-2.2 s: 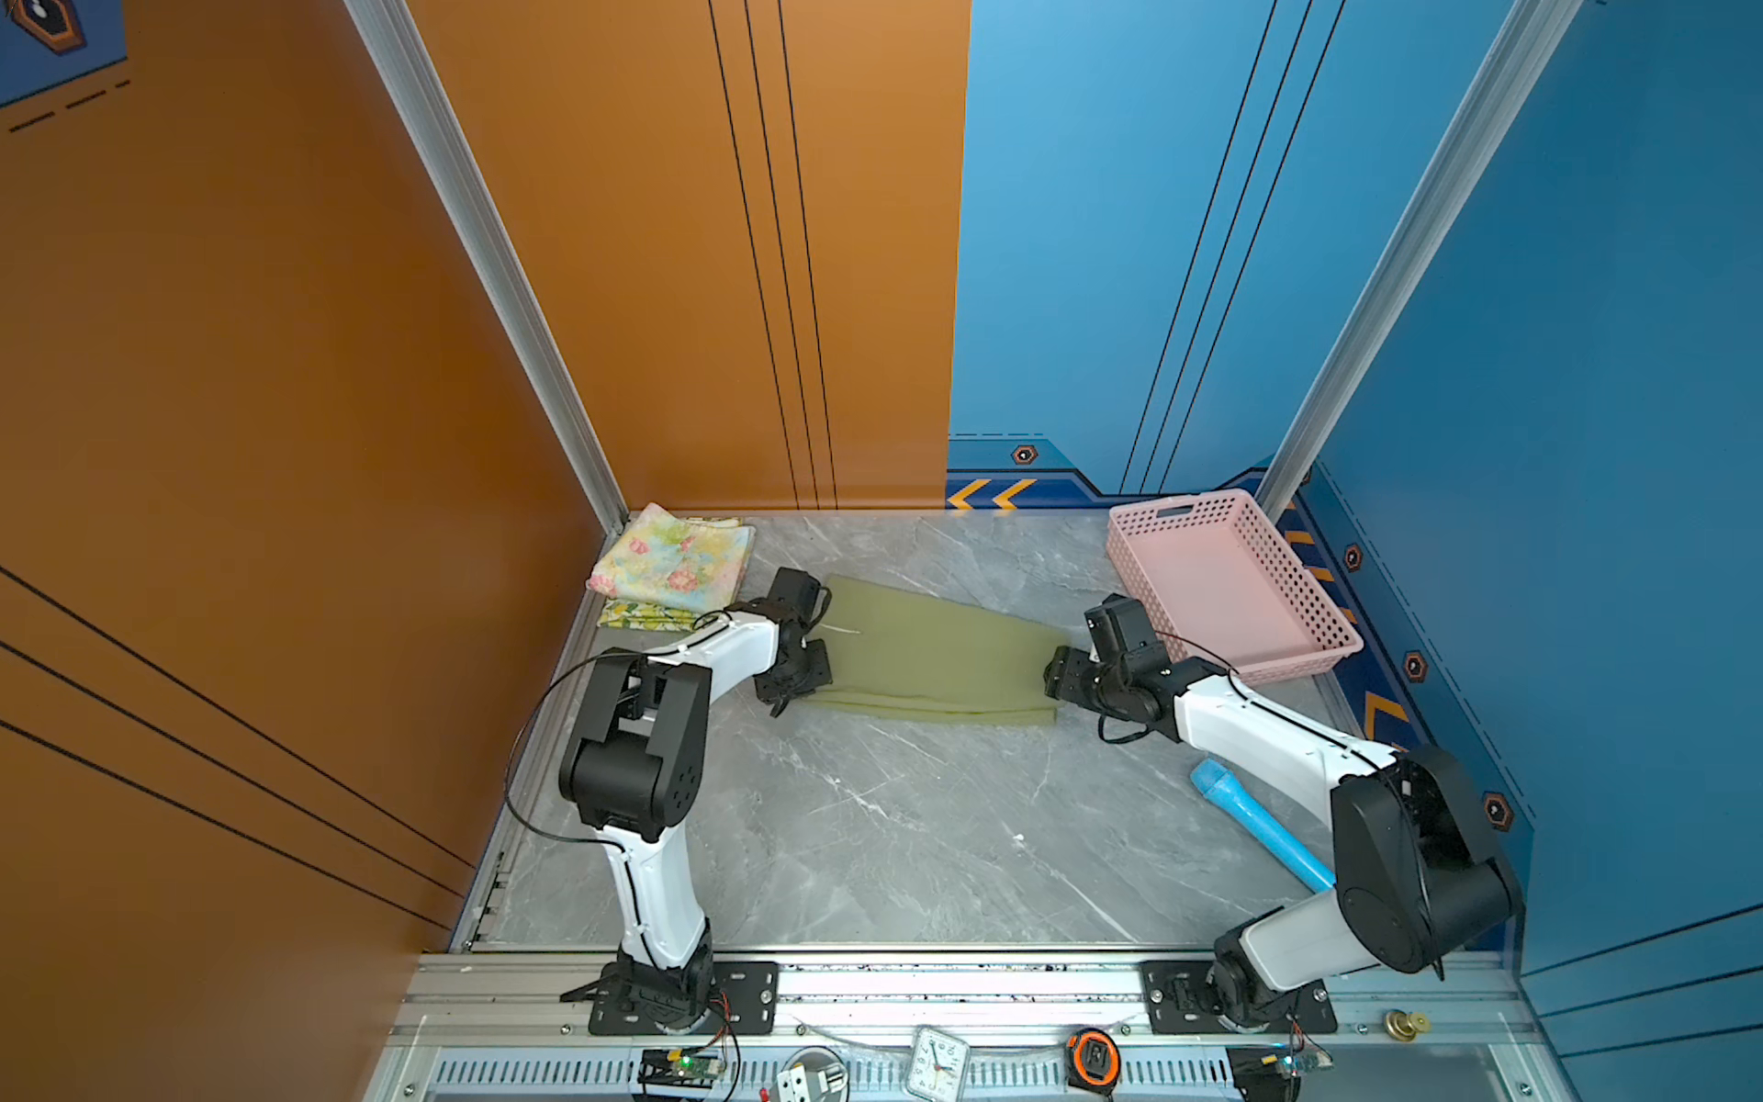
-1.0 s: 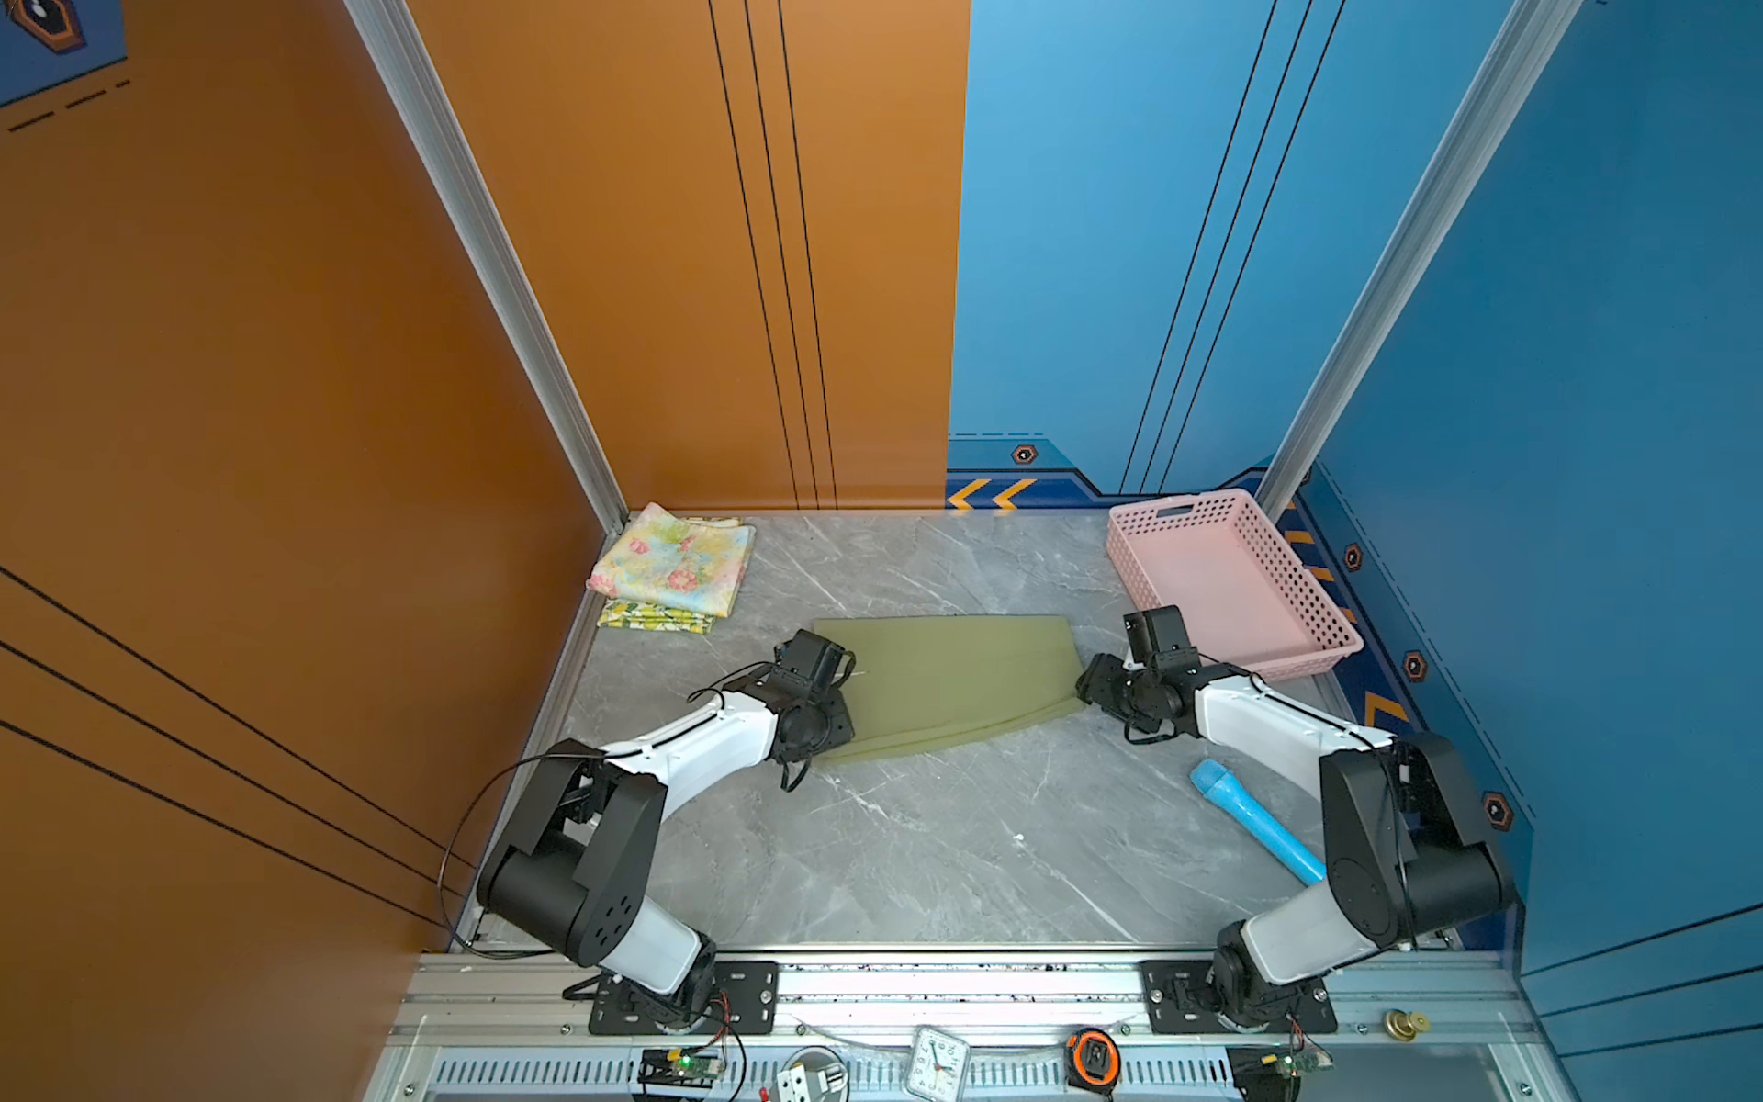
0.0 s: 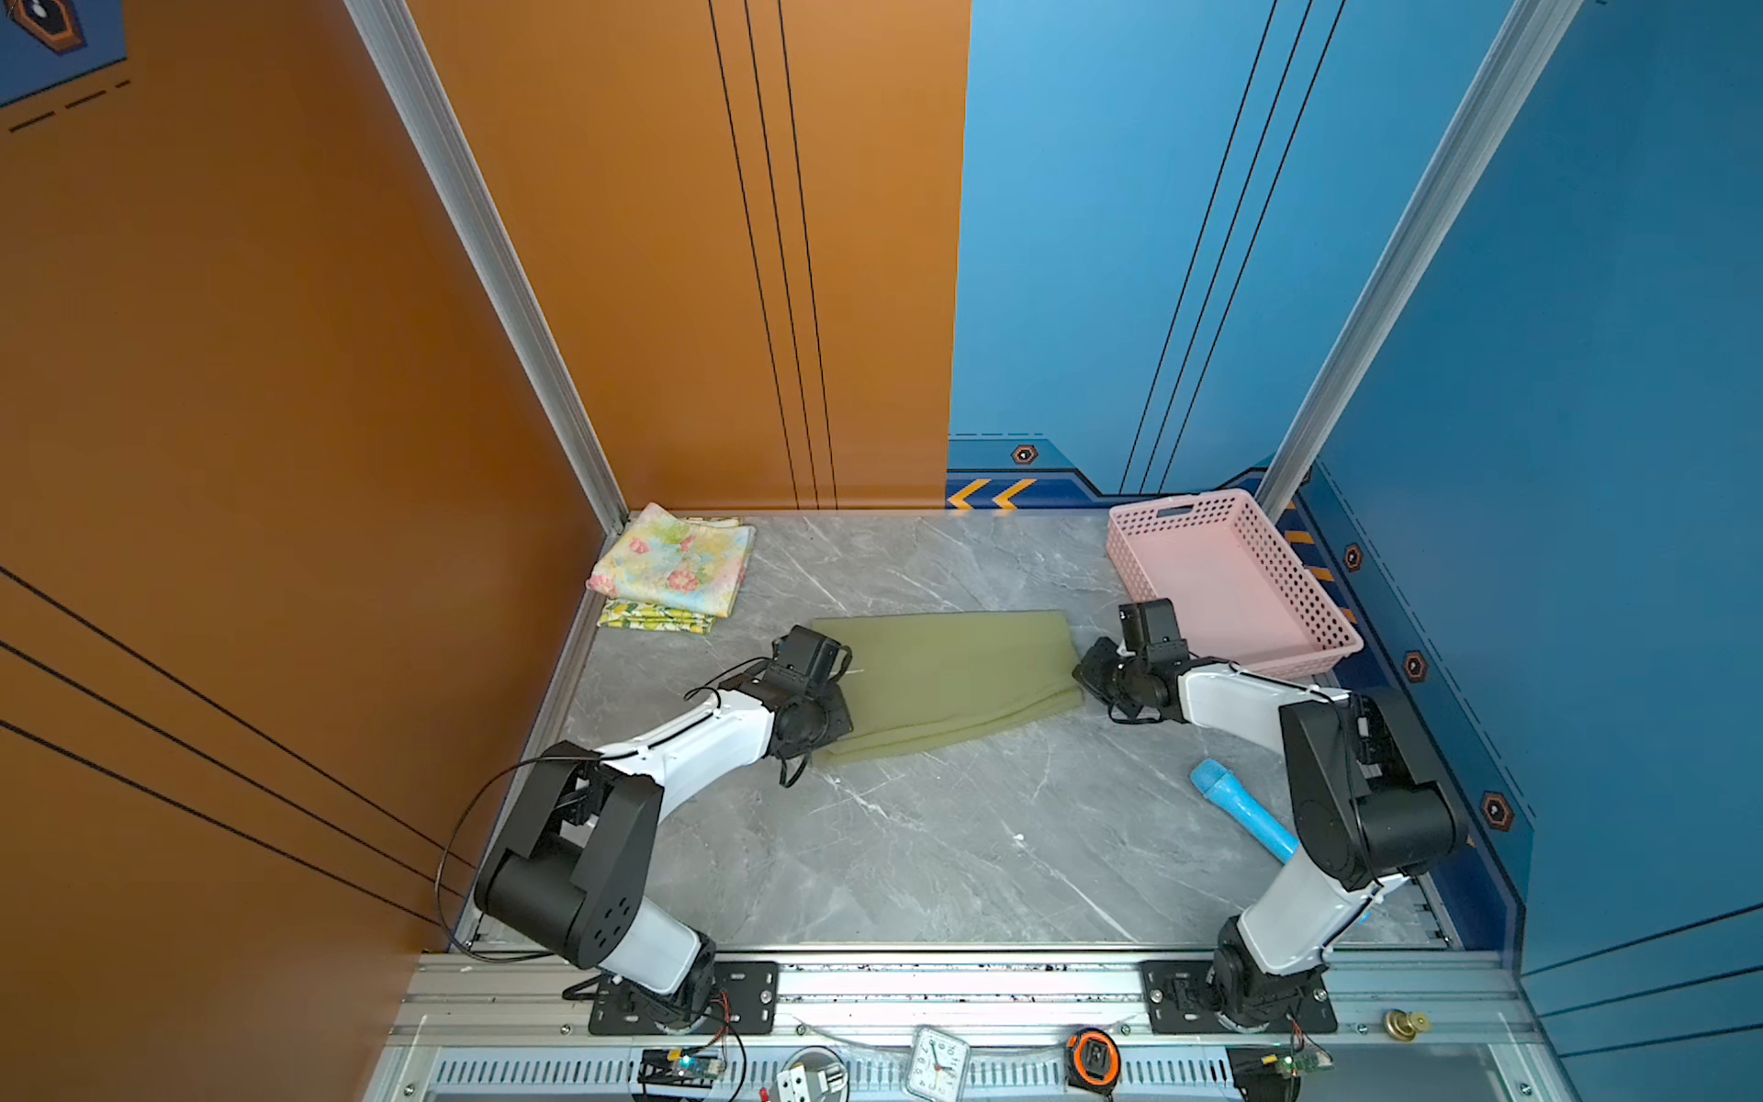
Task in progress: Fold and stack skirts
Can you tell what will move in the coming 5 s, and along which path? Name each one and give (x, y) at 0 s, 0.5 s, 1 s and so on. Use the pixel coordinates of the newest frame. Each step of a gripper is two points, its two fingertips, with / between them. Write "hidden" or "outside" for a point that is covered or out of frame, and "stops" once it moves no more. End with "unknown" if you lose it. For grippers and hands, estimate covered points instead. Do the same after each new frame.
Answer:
robot's left gripper: (827, 726)/(828, 726) (805, 698)/(806, 698) (801, 727)/(802, 727) (785, 739)/(820, 726) (793, 709)/(833, 696) (797, 698)/(833, 688) (816, 694)/(819, 693) (822, 694)/(823, 694) (836, 690)/(838, 689) (840, 694)/(841, 694) (880, 717)/(904, 712)
robot's right gripper: (1081, 675)/(1082, 676) (1073, 652)/(1074, 653) (1072, 682)/(1075, 684) (1061, 681)/(1096, 701) (1054, 681)/(1087, 701) (1058, 669)/(1087, 684) (1056, 687)/(1061, 689) (1047, 658)/(1048, 659) (910, 640)/(914, 639) (931, 591)/(982, 599) (986, 619)/(1039, 629)

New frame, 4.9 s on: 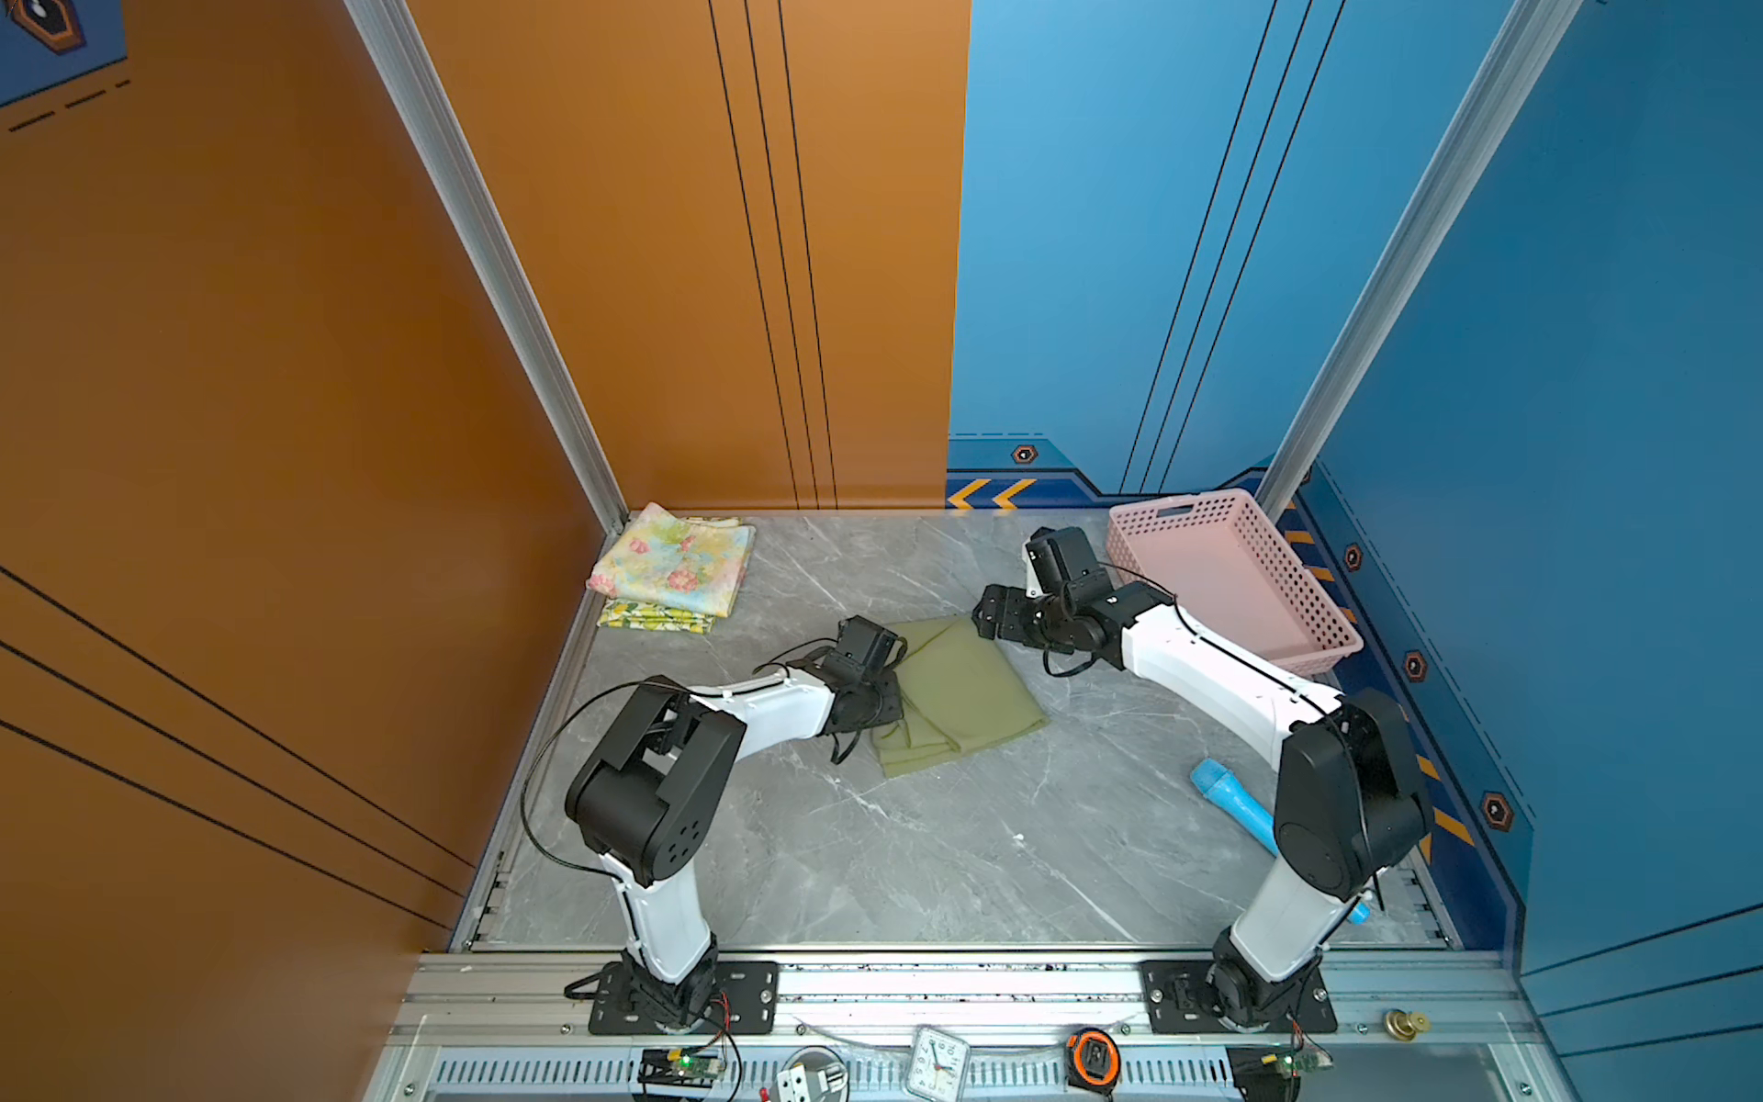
robot's left gripper: (877, 710)/(888, 707) (822, 727)/(878, 712) (773, 699)/(824, 678) (795, 708)/(835, 691) (803, 707)/(837, 692) (824, 718)/(844, 710) (862, 708)/(881, 703) (893, 708)/(902, 706) stops
robot's right gripper: (975, 615)/(1027, 626) (977, 646)/(1036, 644) (924, 687)/(982, 667) (925, 712)/(963, 690) (923, 693)/(930, 689) (919, 669)/(920, 668) (916, 669)/(917, 669) (920, 661)/(921, 661) (921, 659)/(922, 659) (911, 638)/(913, 638) (886, 633)/(916, 646)

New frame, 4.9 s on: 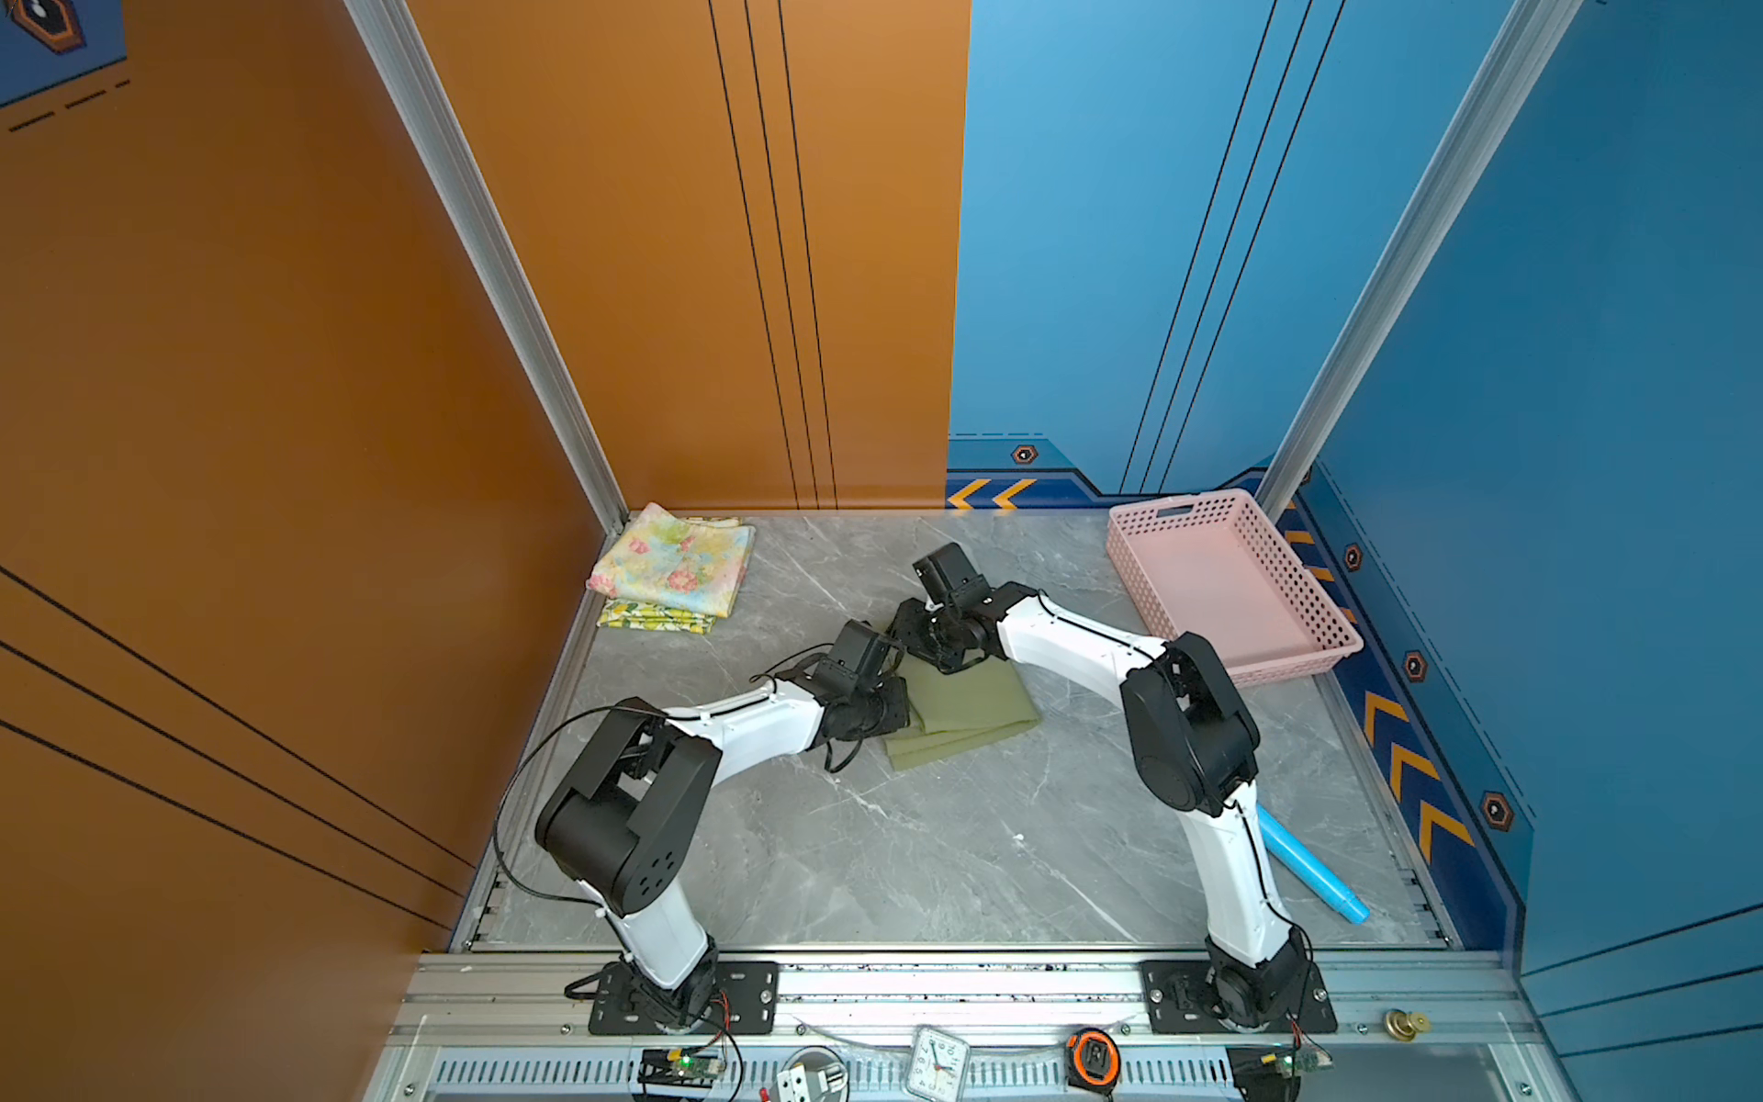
robot's left gripper: (899, 713)/(900, 713) (858, 725)/(877, 716) (860, 719)/(869, 712) (865, 709)/(872, 704) (867, 706)/(869, 704) (880, 701)/(881, 700) stops
robot's right gripper: (886, 637)/(915, 649) (903, 639)/(937, 645) (888, 669)/(922, 662) (892, 686)/(922, 677) (904, 692)/(912, 689) (914, 682)/(915, 682) (909, 666)/(910, 666) (905, 671)/(906, 671) (902, 668)/(903, 668) (901, 648)/(902, 648) (890, 677)/(895, 678)

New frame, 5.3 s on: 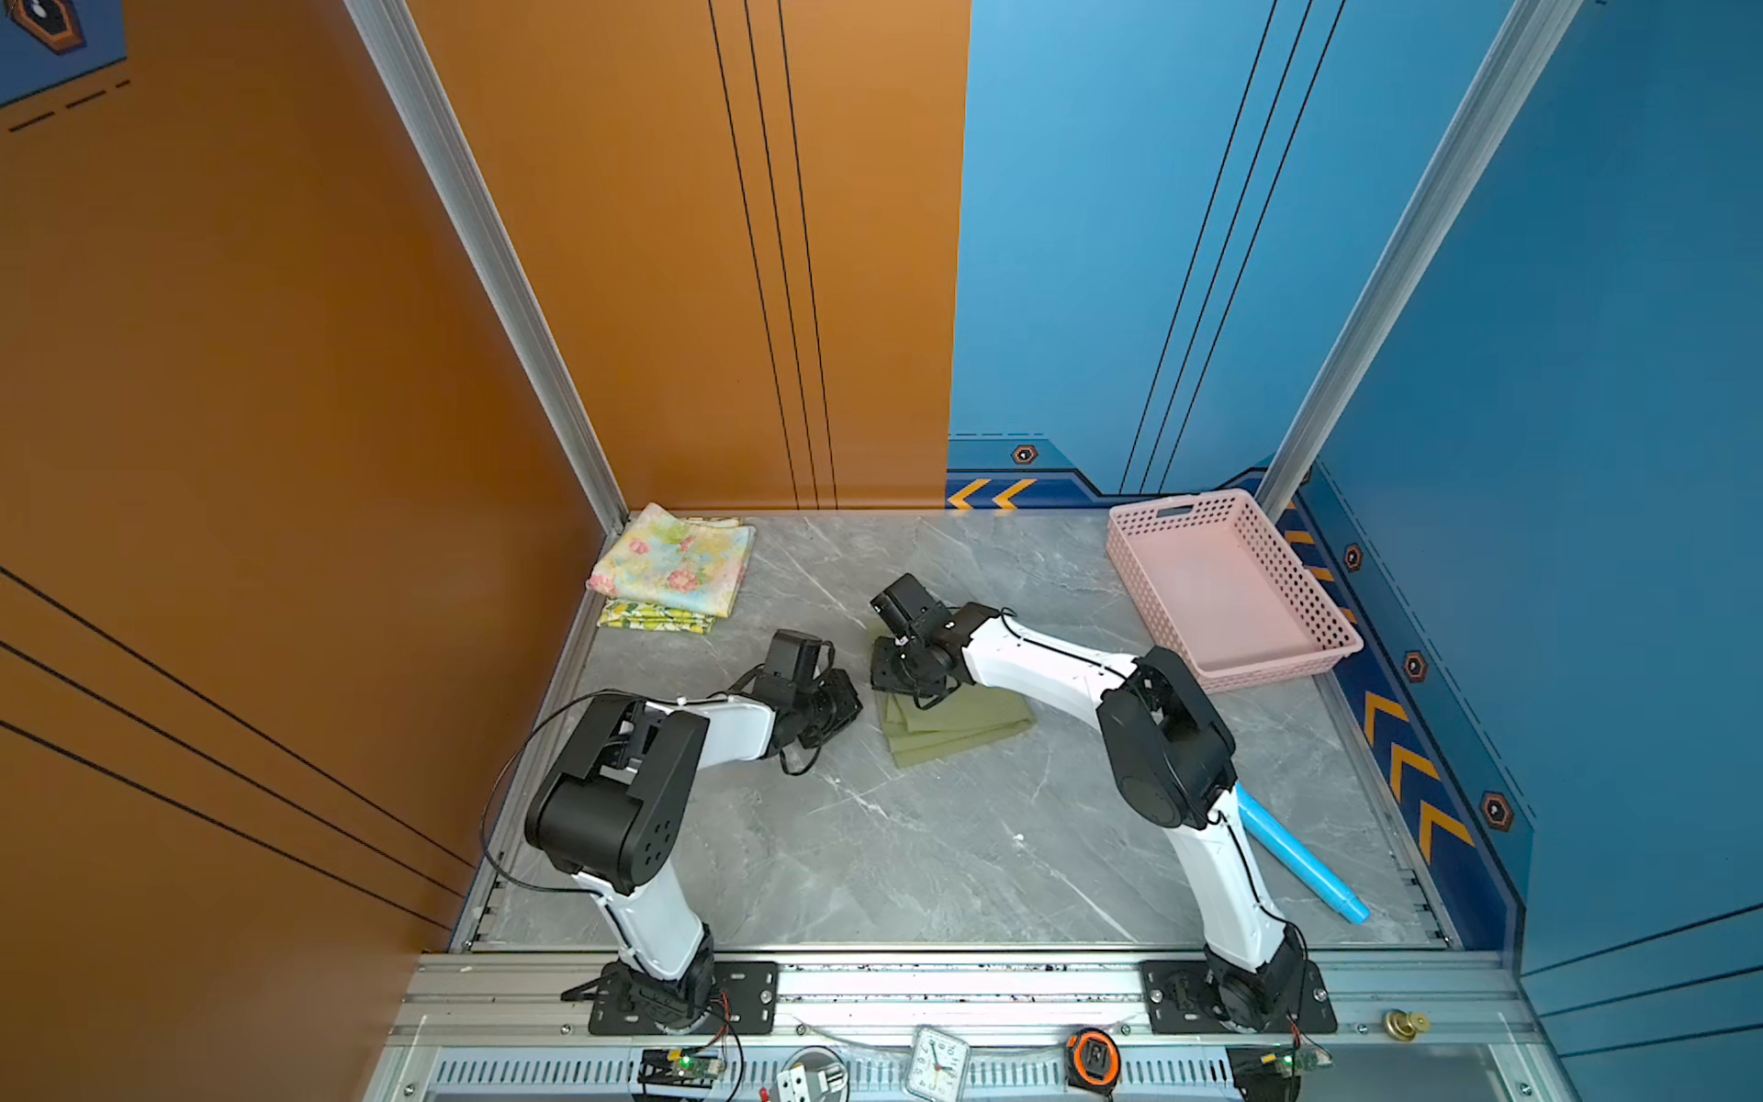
robot's left gripper: (859, 706)/(860, 706) (839, 685)/(852, 677) (923, 669)/(929, 668) (910, 697)/(910, 697) (908, 698)/(908, 698) (893, 699)/(910, 694) (905, 693)/(925, 688) (905, 701)/(911, 699) stops
robot's right gripper: (874, 677)/(898, 681) (927, 630)/(957, 640) (995, 612)/(1024, 626) (981, 609)/(1009, 617) (971, 649)/(990, 651) (957, 667)/(974, 668) (955, 667)/(972, 668) (966, 669)/(984, 670) (992, 709)/(1009, 709) (962, 631)/(978, 632) (939, 624)/(957, 625)

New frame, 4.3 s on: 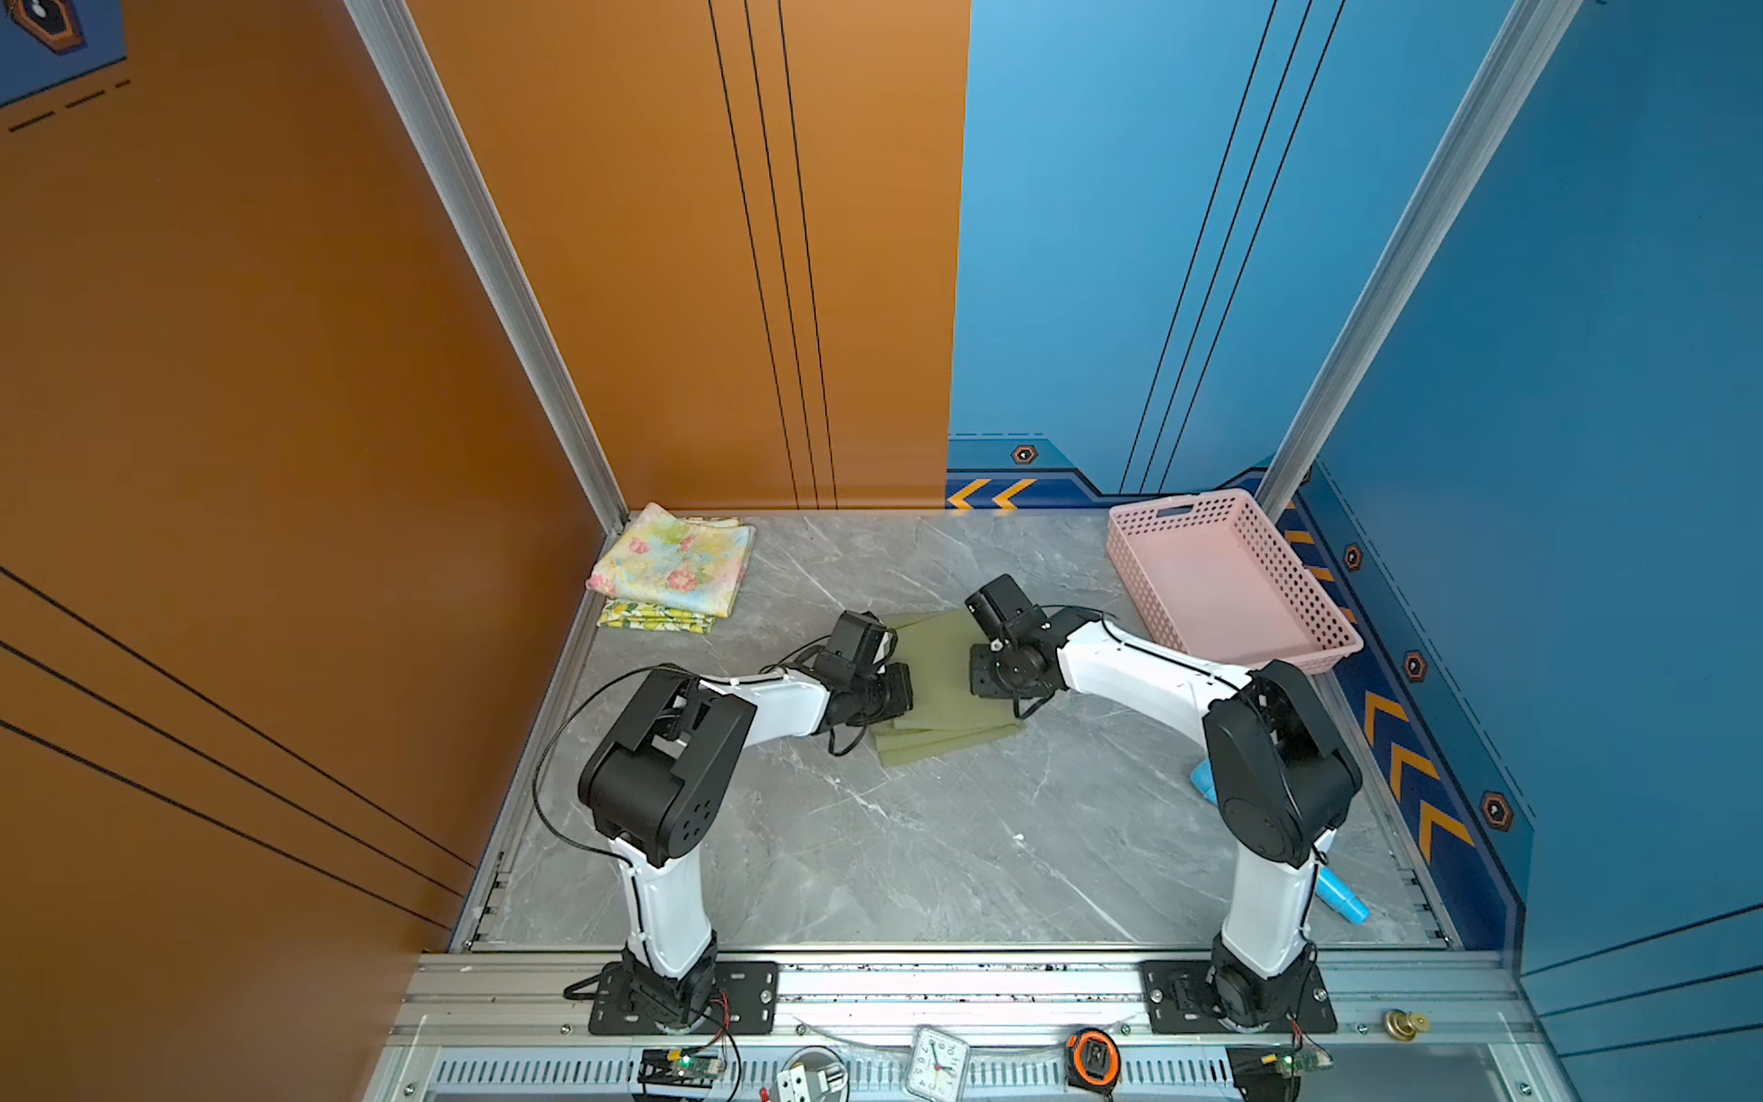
olive green skirt: (934, 686) (930, 687) (926, 688) (923, 689) (923, 689) (923, 687) (920, 685) (895, 663) (839, 612) (783, 560) (724, 526)
robot's left gripper: (908, 699)/(910, 698) (908, 700)/(910, 699) (882, 701)/(906, 694) (824, 694)/(858, 677) (831, 717)/(865, 700) (850, 710)/(884, 695) (863, 698)/(889, 686) (881, 688)/(883, 687) (859, 630)/(862, 628) (787, 537)/(789, 535) (691, 487)/(693, 484)
robot's right gripper: (983, 681)/(999, 681) (947, 630)/(963, 630) (949, 608)/(978, 610) (967, 639)/(1004, 641) (963, 660)/(996, 663) (964, 669)/(992, 672) (952, 667)/(978, 671) (946, 666)/(971, 670) (973, 640)/(1002, 647) (970, 631)/(1000, 636) (941, 619)/(972, 619)

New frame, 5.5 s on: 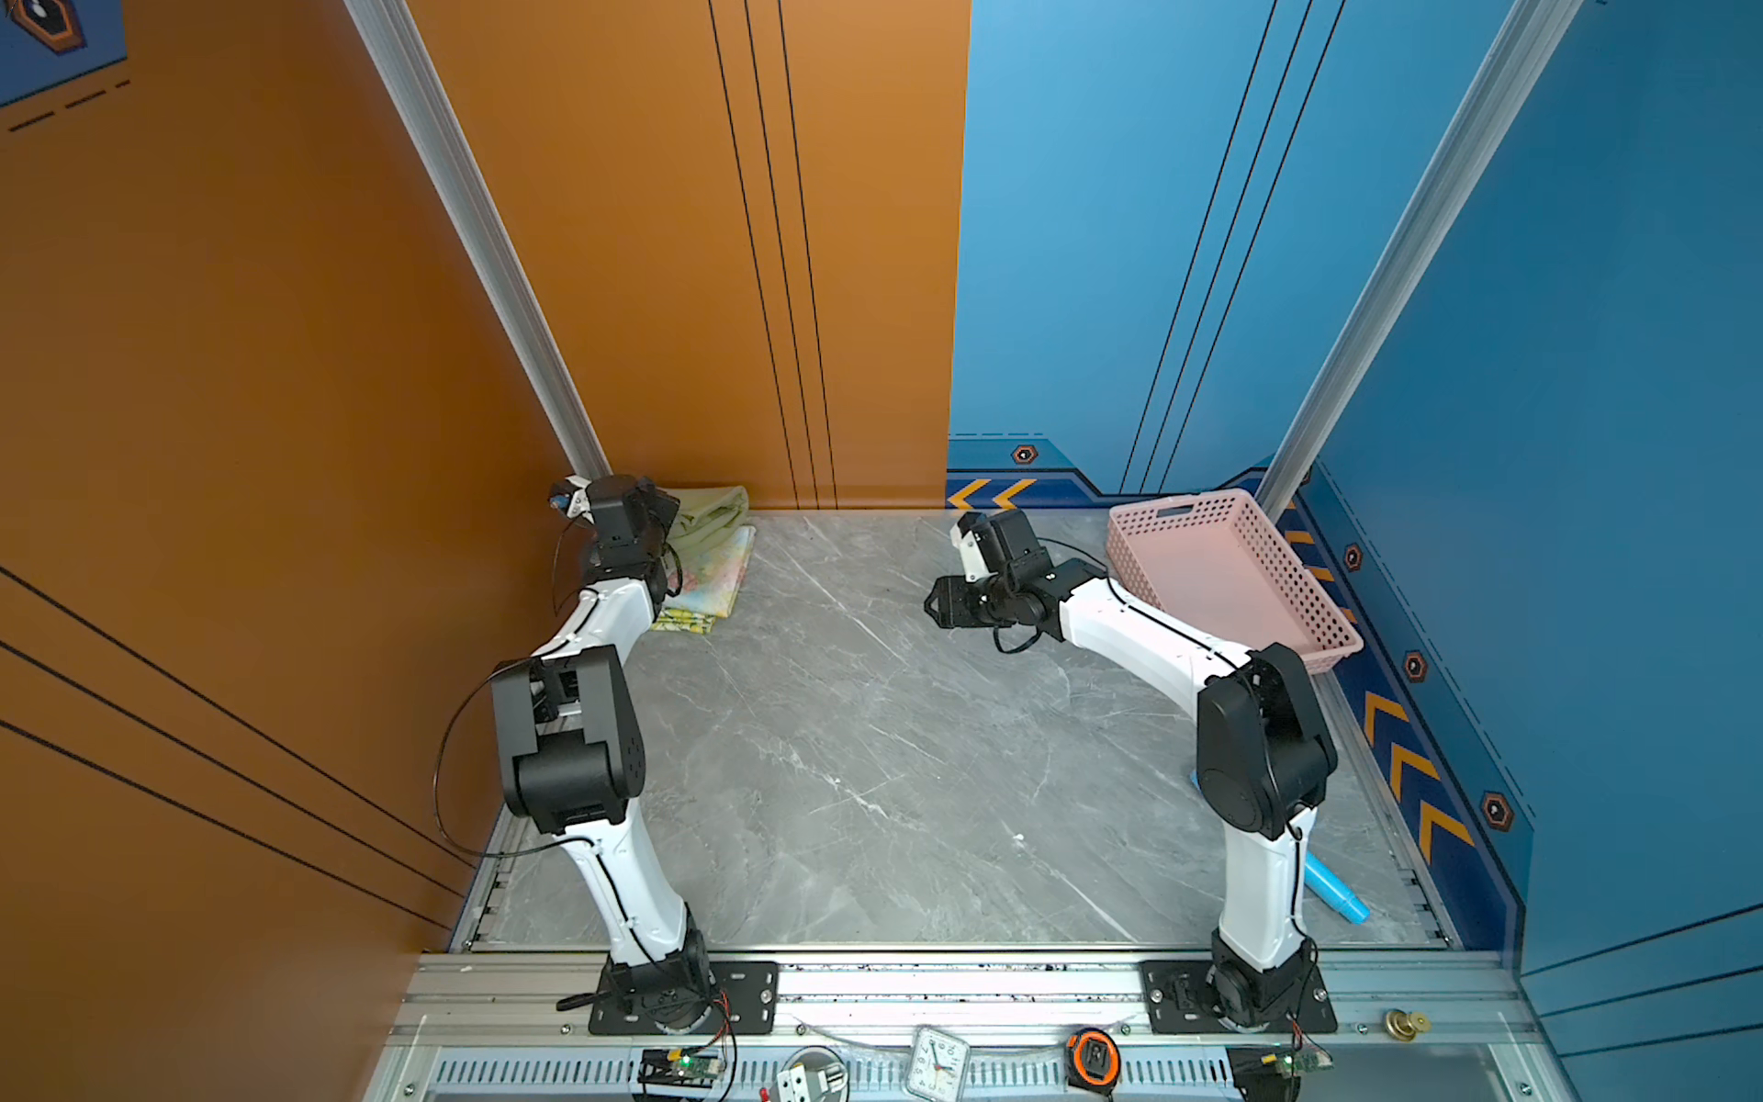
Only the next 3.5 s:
olive green skirt: (683, 526) (675, 554) stops
robot's left gripper: (652, 495)/(653, 492) (661, 537)/(663, 533) (639, 628)/(669, 575) (635, 589)/(696, 552) (673, 668)/(735, 647) (676, 653)/(743, 642) (686, 674)/(751, 668) (685, 669)/(751, 663)
robot's right gripper: (926, 607)/(957, 606) (934, 600)/(965, 600) (951, 609)/(995, 610) (1071, 582)/(1136, 588) (1154, 645)/(1221, 659) stops

